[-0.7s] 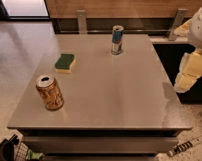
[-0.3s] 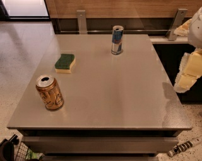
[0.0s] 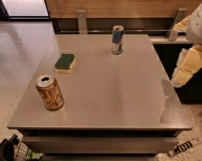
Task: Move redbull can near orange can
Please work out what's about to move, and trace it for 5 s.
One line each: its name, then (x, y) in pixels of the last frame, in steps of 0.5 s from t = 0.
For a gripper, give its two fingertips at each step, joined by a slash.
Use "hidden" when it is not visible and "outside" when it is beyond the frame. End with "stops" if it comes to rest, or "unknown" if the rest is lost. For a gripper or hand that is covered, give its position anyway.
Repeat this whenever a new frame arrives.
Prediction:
robot gripper: (175, 85)/(173, 29) (164, 72)/(173, 24) (153, 61)/(170, 20) (142, 53)/(163, 20) (131, 50)/(152, 25) (127, 50)/(148, 28) (122, 50)/(142, 30) (118, 48)/(137, 31) (114, 47)/(132, 31) (110, 45)/(126, 31) (110, 42)/(120, 32)

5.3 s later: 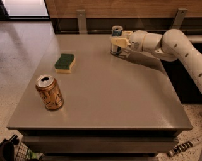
blue and silver Red Bull can: (116, 40) (116, 40) (115, 40) (116, 35) (118, 27) (120, 27) (116, 39) (108, 56) (98, 74) (91, 81) (84, 84)
robot gripper: (111, 40)/(117, 34) (110, 40)/(116, 34) (110, 40)/(115, 34) (110, 34)/(116, 28) (111, 25)/(117, 18) (112, 27)/(119, 18) (108, 39)/(115, 29) (100, 58)/(108, 47) (90, 77)/(97, 65) (83, 85)/(89, 72) (76, 88)/(80, 75)

